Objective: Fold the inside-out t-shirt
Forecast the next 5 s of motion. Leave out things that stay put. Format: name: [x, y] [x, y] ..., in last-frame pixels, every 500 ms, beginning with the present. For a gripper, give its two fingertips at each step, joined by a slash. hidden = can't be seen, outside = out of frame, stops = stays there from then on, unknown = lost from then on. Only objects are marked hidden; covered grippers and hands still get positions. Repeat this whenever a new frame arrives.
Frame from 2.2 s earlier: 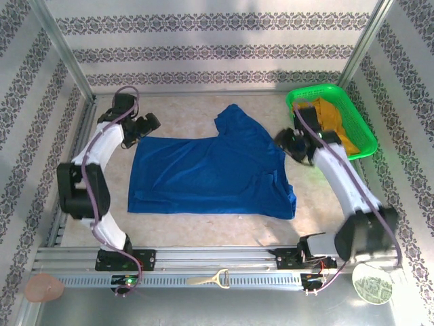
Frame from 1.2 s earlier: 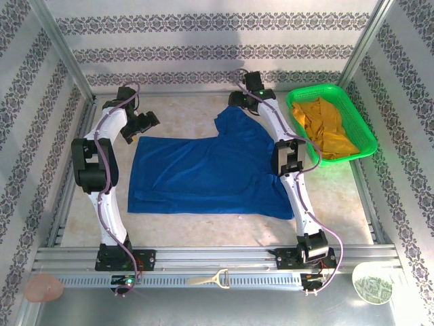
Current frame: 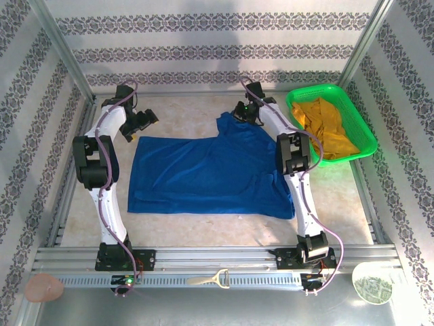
blue t-shirt: [216, 172] [216, 172] [216, 172] [216, 173] [216, 173] [216, 170] [216, 172] [213, 179] [215, 181] stops
robot's left gripper: [136, 137]/[154, 124] [134, 139]/[153, 129] [135, 142]/[152, 136] [137, 141]/[151, 137] [142, 141]/[145, 140] [143, 135]/[143, 135] [139, 139]/[139, 138] [133, 146]/[133, 145] [131, 153]/[132, 153] [129, 177]/[138, 171] [132, 154]/[142, 146]
robot's right gripper: [236, 118]/[236, 118] [240, 119]/[250, 124] [237, 104]/[250, 107] [239, 115]/[246, 117] [239, 116]/[240, 116] [244, 100]/[244, 100] [255, 115]/[256, 116] [266, 136]/[266, 136] [266, 159]/[267, 159] [268, 180]/[279, 186] [249, 162]/[257, 166]

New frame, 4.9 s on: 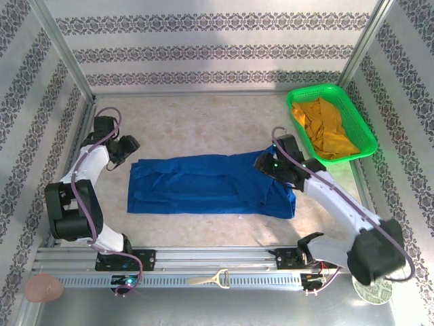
blue t-shirt: [217, 184] [217, 184] [215, 182] [215, 182] [215, 182] [215, 182] [215, 182] [218, 180] [223, 178] [228, 177] [212, 177]
robot's left gripper: [126, 155]/[136, 147] [151, 166]/[160, 159] [148, 157]/[158, 150] [148, 156]/[158, 149] [150, 169]/[160, 161] [148, 159]/[160, 150] [150, 160]/[161, 151] [151, 158]/[162, 150] [155, 166]/[167, 158] [164, 165]/[178, 157] [154, 147]/[167, 138]
robot's right gripper: [258, 165]/[267, 169] [232, 173]/[236, 175] [243, 180]/[248, 183] [258, 167]/[264, 172] [264, 175]/[269, 181] [277, 161]/[292, 174] [264, 167]/[279, 177] [264, 174]/[269, 178] [277, 169]/[277, 169] [278, 156]/[278, 157] [242, 151]/[243, 152]

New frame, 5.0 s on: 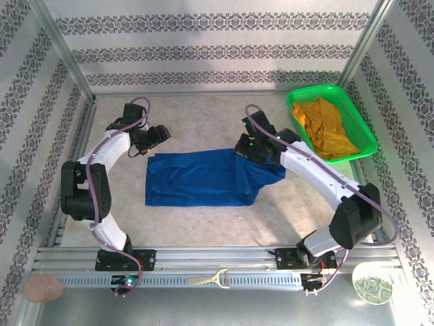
blue t-shirt: [212, 177] [195, 179] [179, 181] [179, 181] [179, 181] [180, 181] [180, 181] [181, 182] [181, 183] [181, 183] [193, 180]
robot's left gripper: [154, 147]/[167, 138] [144, 143]/[157, 133] [139, 148]/[151, 137] [135, 145]/[146, 133] [173, 166]/[189, 160] [186, 164]/[203, 166] [188, 168]/[189, 168] [147, 201]/[157, 199] [152, 175]/[170, 171] [166, 158]/[174, 158] [180, 114]/[192, 112]
robot's right gripper: [241, 151]/[242, 152] [200, 154]/[201, 154] [154, 167]/[167, 169] [179, 144]/[197, 149] [211, 151]/[225, 157] [205, 151]/[216, 158] [212, 155]/[212, 156] [217, 155]/[217, 155] [217, 155]/[217, 155] [218, 156]/[219, 157] [245, 179]/[245, 179]

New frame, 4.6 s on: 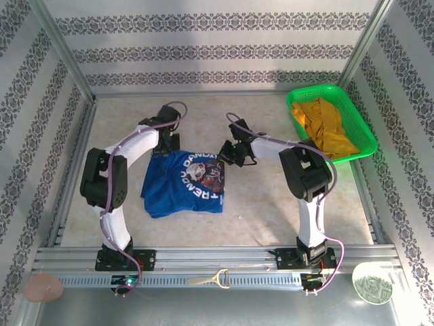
blue t-shirt: [183, 183] [197, 179] [207, 177] [207, 177] [208, 177] [210, 178] [212, 179] [215, 177] [217, 176] [216, 176] [220, 177]
robot's left gripper: [170, 149]/[170, 149] [181, 117]/[195, 114] [167, 167]/[182, 160] [172, 168]/[186, 159] [184, 153]/[185, 153] [167, 163]/[182, 155] [173, 172]/[189, 164] [187, 154]/[188, 153] [190, 159]/[190, 158] [176, 146]/[183, 139] [192, 160]/[200, 153]
robot's right gripper: [222, 159]/[223, 159] [249, 185]/[249, 186] [255, 180]/[262, 188] [235, 171]/[242, 175] [240, 185]/[245, 189] [244, 187]/[249, 190] [245, 187]/[249, 190] [246, 187]/[250, 191] [246, 188]/[250, 191] [247, 188]/[250, 191] [247, 192]/[251, 195]

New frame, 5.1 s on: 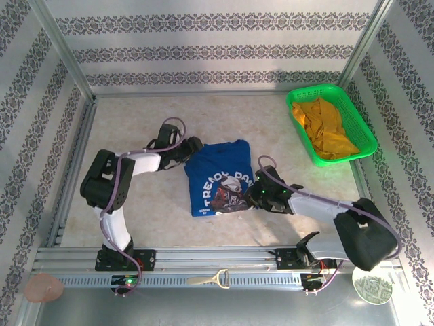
robot's left gripper: [192, 153]/[201, 146] [192, 140]/[202, 133] [207, 197]/[216, 191] [201, 206]/[211, 201] [209, 189]/[219, 184] [204, 201]/[215, 196] [203, 201]/[213, 196] [218, 152]/[229, 147] [208, 144]/[218, 137] [202, 141]/[212, 134] [184, 140]/[199, 134]
robot's right gripper: [248, 195]/[252, 198] [257, 180]/[261, 185] [245, 180]/[248, 183] [245, 172]/[249, 175] [258, 190]/[265, 196] [259, 201]/[263, 204] [264, 212]/[267, 215] [252, 159]/[257, 164] [244, 151]/[248, 154] [241, 136]/[246, 141] [253, 137]/[265, 146]

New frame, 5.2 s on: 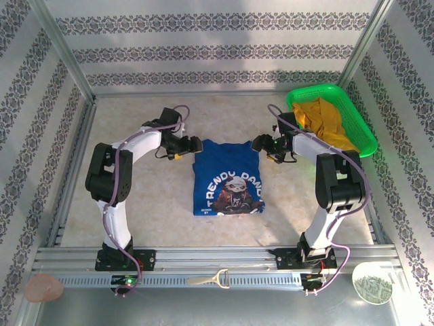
blue t-shirt: [228, 179] [228, 179] [228, 179] [228, 179] [228, 179] [229, 179] [229, 178] [228, 177] [222, 170] [220, 153] [223, 120]
robot's left gripper: [183, 156]/[200, 151] [190, 163]/[207, 160] [195, 164]/[212, 160] [196, 163]/[210, 158] [201, 162]/[214, 157] [207, 163]/[220, 159] [206, 163]/[217, 158] [207, 162]/[212, 159] [206, 150]/[206, 150] [207, 135]/[207, 134] [205, 106]/[206, 105]
robot's right gripper: [254, 148]/[267, 157] [249, 158]/[263, 166] [242, 158]/[255, 165] [242, 156]/[253, 164] [243, 157]/[253, 164] [244, 158]/[252, 164] [245, 157]/[251, 163] [242, 159]/[242, 159] [243, 152]/[243, 152] [239, 137]/[239, 137] [243, 103]/[243, 103]

